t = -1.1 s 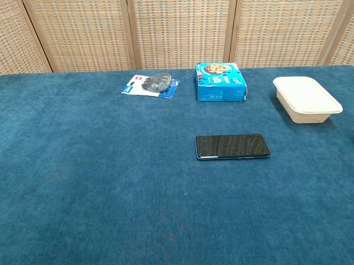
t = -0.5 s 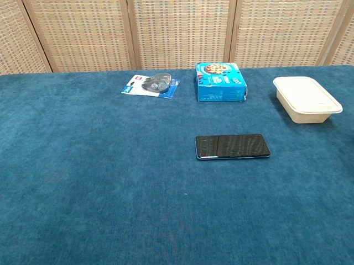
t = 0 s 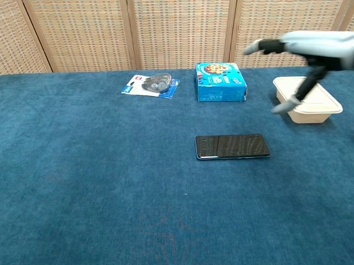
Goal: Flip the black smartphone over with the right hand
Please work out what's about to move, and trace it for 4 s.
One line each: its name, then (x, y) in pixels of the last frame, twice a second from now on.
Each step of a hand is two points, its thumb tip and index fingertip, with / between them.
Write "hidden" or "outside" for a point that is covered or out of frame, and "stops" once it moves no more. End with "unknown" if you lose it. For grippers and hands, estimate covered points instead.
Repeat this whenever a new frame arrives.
black smartphone with blue back: (232, 147) (232, 147) (232, 147) (232, 147) (231, 146) (219, 142) (188, 120) (203, 121) (214, 134)
right robot hand: (273, 112)/(244, 53) (211, 133)/(198, 97) (208, 160)/(196, 125) (209, 161)/(199, 129) (208, 160)/(201, 134) (200, 152)/(192, 126) (178, 118)/(174, 89) (208, 121)/(204, 76) (270, 111)/(258, 61)

